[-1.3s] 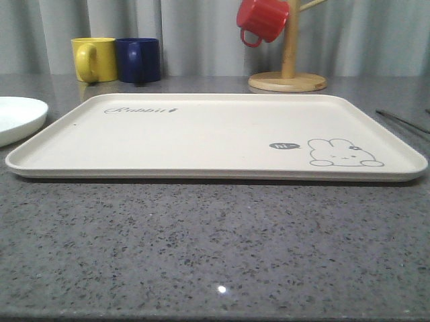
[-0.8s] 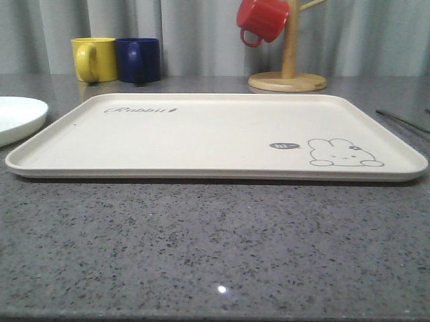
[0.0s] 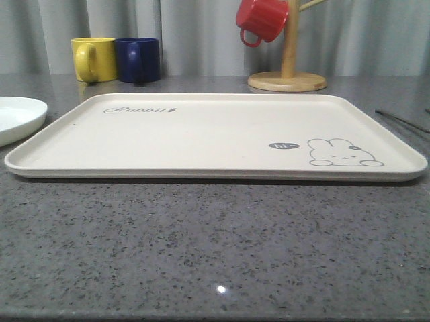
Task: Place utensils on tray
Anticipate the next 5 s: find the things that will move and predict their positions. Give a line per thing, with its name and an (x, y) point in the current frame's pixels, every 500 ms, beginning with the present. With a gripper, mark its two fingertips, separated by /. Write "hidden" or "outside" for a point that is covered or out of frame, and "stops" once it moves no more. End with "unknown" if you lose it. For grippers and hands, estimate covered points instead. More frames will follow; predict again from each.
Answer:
white round plate: (13, 120) (13, 120) (13, 120) (13, 120) (15, 120) (17, 121) (48, 87) (86, 45) (120, 63) (150, 115) (155, 123)
robot's left gripper: outside outside outside outside outside outside outside outside (52, 31)/(53, 30) (54, 59)/(61, 56) (45, 22)/(64, 14)

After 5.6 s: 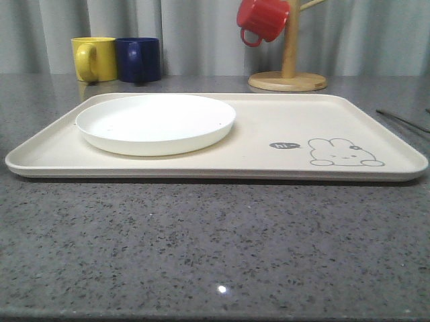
metal fork: (413, 125) (413, 125) (413, 125) (413, 125) (413, 125) (413, 125) (413, 125) (414, 125) (411, 77) (347, 78) (288, 130)
robot's right gripper: outside outside outside outside outside outside (402, 103)/outside (406, 122)/(429, 125) (415, 93)/(420, 94) (311, 58)/(316, 59) (273, 115)/(278, 115)

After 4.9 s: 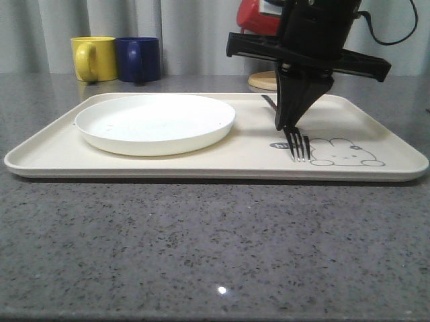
pair of metal chopsticks: (428, 111) (428, 111) (428, 111) (428, 111) (428, 111) (428, 111) (427, 90) (367, 98) (328, 111) (318, 131) (316, 135)
robot's right gripper: (275, 111)/(279, 112) (262, 113)/(289, 118) (339, 59)/(370, 64) outside outside outside outside (365, 54)/(375, 55) (304, 98)/(313, 100) (298, 115)/(309, 117) (322, 89)/(349, 91)

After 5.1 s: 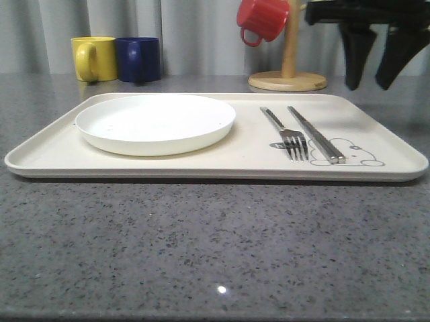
metal spoon: hidden hidden hidden hidden hidden hidden (380, 89) (350, 133) (343, 138) stops
robot's right gripper: (347, 73)/(375, 74) outside outside outside outside outside (351, 67)/(356, 67) (323, 110)/(328, 111) (318, 109)/(343, 112) (376, 24)/(405, 25) outside

